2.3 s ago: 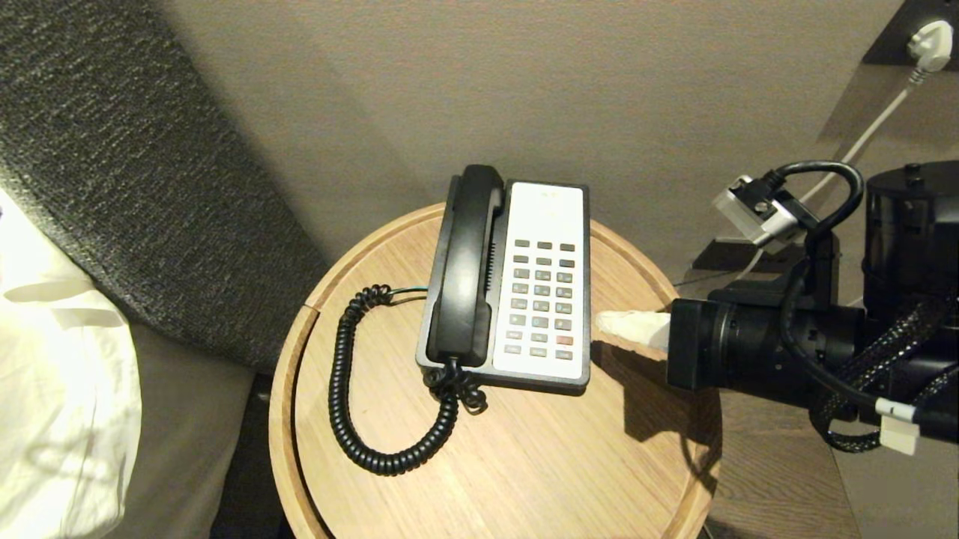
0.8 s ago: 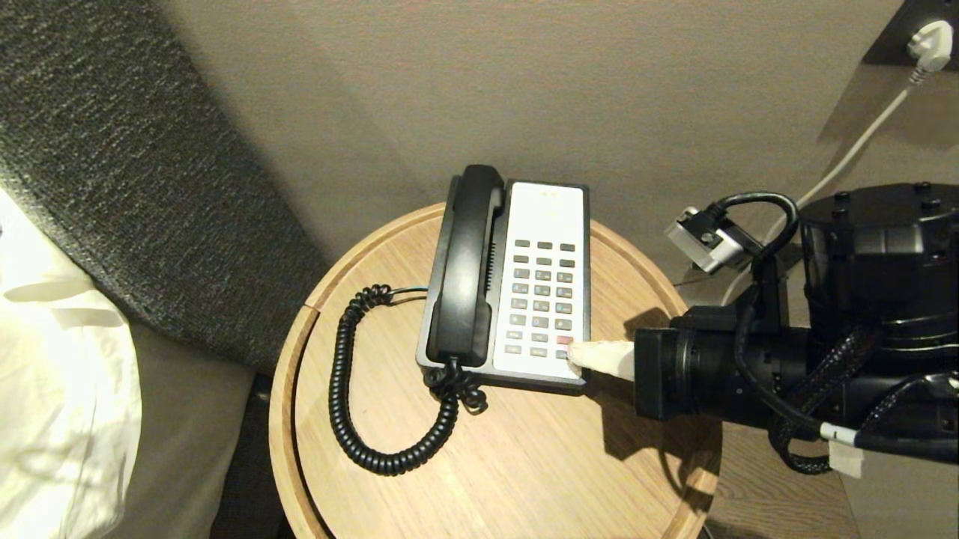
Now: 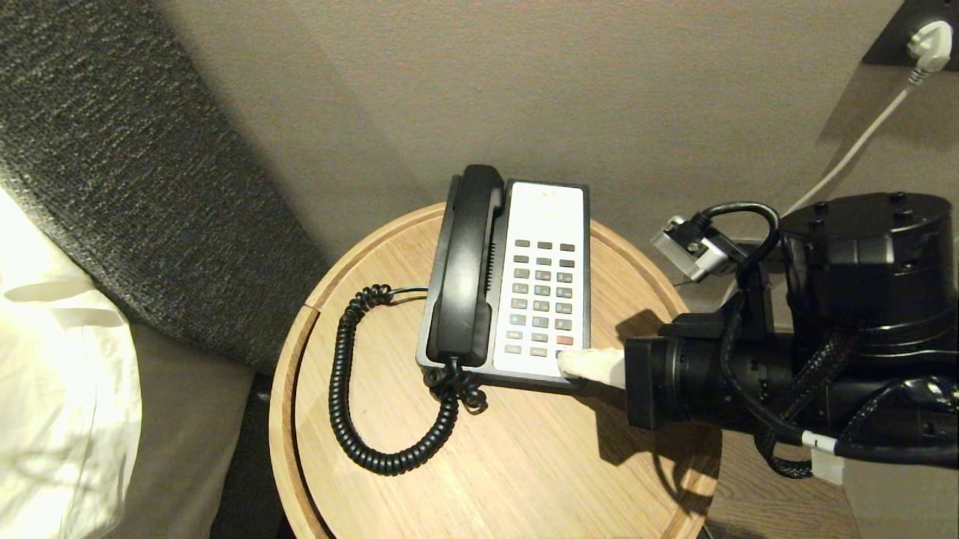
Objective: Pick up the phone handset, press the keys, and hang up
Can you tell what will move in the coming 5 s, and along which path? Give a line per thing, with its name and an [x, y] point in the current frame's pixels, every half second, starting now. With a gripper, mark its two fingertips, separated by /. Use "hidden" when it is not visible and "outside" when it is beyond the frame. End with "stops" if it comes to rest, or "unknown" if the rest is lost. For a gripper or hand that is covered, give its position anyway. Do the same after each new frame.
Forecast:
robot's right gripper: [566, 360]/[567, 359] [565, 356]/[567, 355] [576, 347]/[578, 346] [567, 349]/[569, 349] [562, 355]/[564, 355] [564, 342]/[566, 341] [581, 296]/[582, 296] [607, 251]/[608, 251] [639, 239]/[640, 239] [700, 227]/[701, 227] [889, 310]/[890, 310]

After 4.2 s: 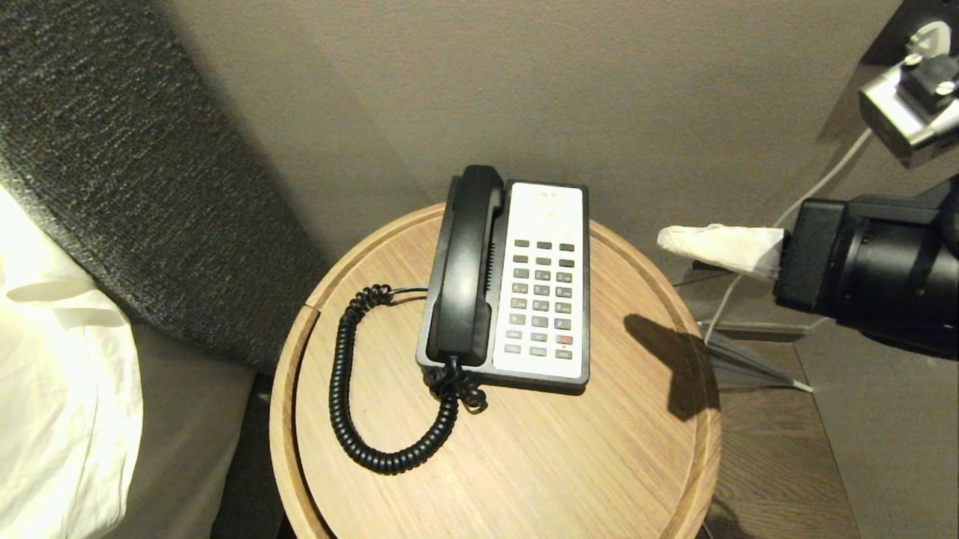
robot's right gripper: [662, 239]/[664, 239] [752, 229]/[754, 229] outside outside outside stops

